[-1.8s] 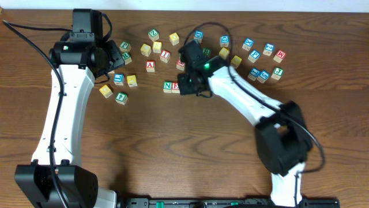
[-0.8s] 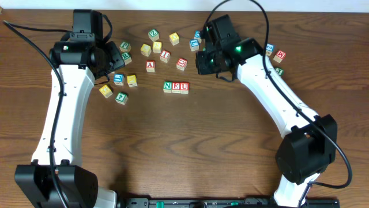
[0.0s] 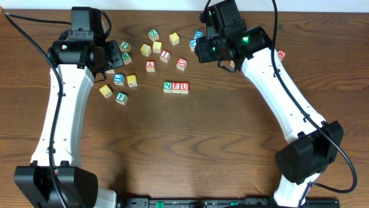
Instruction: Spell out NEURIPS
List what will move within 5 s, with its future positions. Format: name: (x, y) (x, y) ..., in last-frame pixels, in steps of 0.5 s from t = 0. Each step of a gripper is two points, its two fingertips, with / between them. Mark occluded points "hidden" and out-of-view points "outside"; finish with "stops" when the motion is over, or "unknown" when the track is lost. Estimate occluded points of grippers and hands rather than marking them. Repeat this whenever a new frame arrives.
robot's left gripper: (103, 59)/(115, 57) (102, 58)/(116, 56) (102, 64)/(116, 62) (102, 64)/(116, 62) (102, 64)/(116, 62) (101, 64)/(118, 62) (100, 59)/(117, 55) (102, 50)/(121, 44) (112, 56)/(124, 48) (116, 57)/(128, 50) (118, 57)/(130, 50)
robot's right gripper: (196, 51)/(206, 49) (197, 52)/(209, 50) (207, 48)/(220, 47) (209, 48)/(223, 48) (236, 49)/(250, 52) (245, 52)/(261, 55) (239, 51)/(257, 53) (236, 50)/(255, 52) (236, 53)/(255, 55) stops

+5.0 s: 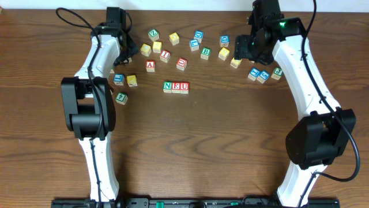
green R block: (126, 58) (126, 58) hidden hidden hidden (130, 55) hidden hidden (197, 90) stops
robot's left gripper: (118, 57)/(130, 50) (118, 58)/(130, 52) (120, 60)/(129, 55) (121, 60)/(128, 57) (120, 53)/(127, 50) (130, 52)/(138, 49) (167, 59)/(175, 59) (195, 80)/(203, 81) (194, 87)/(202, 87) (192, 86)/(200, 86) (190, 85)/(201, 85)
robot's right gripper: (236, 53)/(255, 56) (236, 54)/(255, 56) (236, 54)/(255, 56) (236, 54)/(255, 56) (236, 55)/(255, 56) (236, 54)/(255, 56) (243, 50)/(263, 52) (254, 50)/(274, 54) stops

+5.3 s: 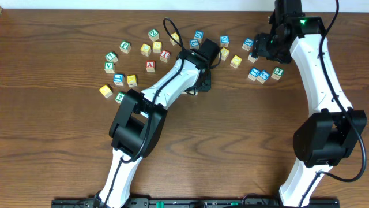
robot's left gripper: (190, 85)/(201, 85) (189, 77)/(201, 78) (155, 59)/(169, 58) (129, 47)/(144, 45) (139, 43)/(158, 42) (155, 47)/(171, 49) (160, 53)/(175, 57) (160, 53)/(174, 57) (161, 53)/(172, 56) (161, 58)/(170, 60) (162, 50)/(172, 53)
robot's right gripper: (254, 52)/(274, 56) (254, 52)/(273, 56) (238, 50)/(258, 52) (220, 46)/(240, 46) (220, 47)/(240, 48) (221, 52)/(242, 52) (222, 53)/(243, 53) stops

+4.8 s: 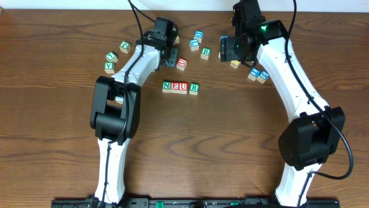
robot's left gripper: (161, 55)/(171, 58) (162, 52)/(172, 55) (164, 54)/(170, 55) (163, 50)/(169, 51) (193, 59)/(200, 60) (210, 79)/(217, 80) (203, 86)/(209, 87) (196, 82)/(202, 83) (196, 86)/(202, 86) (194, 86)/(204, 86) (194, 83)/(206, 84)
robot's right gripper: (223, 54)/(245, 54) (224, 56)/(245, 56) (223, 56)/(246, 56) (223, 55)/(246, 55) (242, 46)/(265, 49) (260, 46)/(281, 52) (258, 49)/(280, 55) stops

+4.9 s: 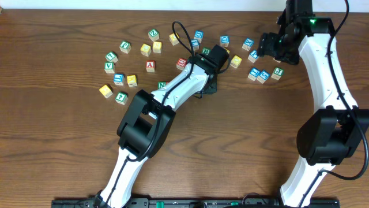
robot's left gripper: (194, 86)/(205, 86) (186, 63)/(201, 64) (128, 46)/(144, 43) (102, 48)/(118, 43) (102, 48)/(118, 44) (102, 49)/(118, 45) stops
robot's right gripper: (258, 51)/(280, 57) (258, 52)/(280, 58) (238, 38)/(257, 43) (218, 39)/(232, 44) (219, 45)/(231, 50) (218, 48)/(231, 53) (232, 44)/(247, 49) (251, 44)/(264, 50) (252, 50)/(265, 56) (251, 55)/(260, 59) (253, 56)/(258, 58)

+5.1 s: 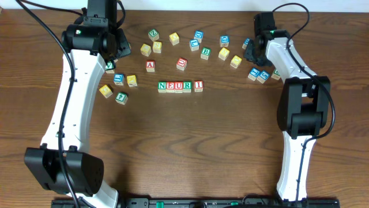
blue P block: hidden hidden (247, 54) hidden hidden (210, 86) stops
robot's right gripper: (254, 57)/(259, 59) (251, 53)/(256, 54) (231, 65)/(236, 65) (210, 80)/(216, 80) (206, 87)/(214, 86) (202, 72)/(214, 72) (212, 41)/(224, 43) (219, 45)/(229, 48) (220, 49)/(230, 53) (222, 52)/(229, 54) (223, 54)/(228, 56)

